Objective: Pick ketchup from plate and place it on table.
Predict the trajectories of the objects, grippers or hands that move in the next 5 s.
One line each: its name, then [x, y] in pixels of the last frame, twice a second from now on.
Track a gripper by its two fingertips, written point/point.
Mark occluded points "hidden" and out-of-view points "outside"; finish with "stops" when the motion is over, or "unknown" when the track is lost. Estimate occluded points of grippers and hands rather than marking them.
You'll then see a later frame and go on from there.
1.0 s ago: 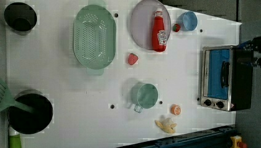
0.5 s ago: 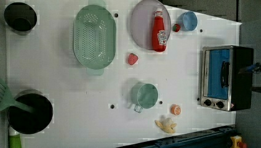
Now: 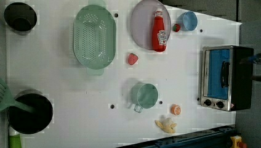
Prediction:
red ketchup bottle: [159, 32] [159, 32] [159, 32] [159, 32] [159, 32] [158, 31] [158, 28] [157, 26] [182, 24] [220, 22] [215, 53]
black robot gripper: [240, 62]/[249, 78] [211, 58]/[222, 70] [188, 51]/[201, 59] [172, 44]/[186, 49] [162, 42]/[174, 46] [154, 40]/[166, 43] [153, 39]/[164, 42] [151, 38]/[162, 40] [174, 37]/[182, 40] [207, 37]/[214, 41] [203, 67]/[210, 71]

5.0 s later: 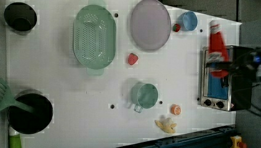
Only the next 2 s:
red ketchup bottle: [217, 51] [183, 70] [174, 70] [171, 71] [169, 71]
black robot gripper: [206, 65]/[212, 70] [175, 81]/[183, 83] [167, 78]/[177, 83] [186, 68]/[197, 77] [199, 61]/[211, 74]

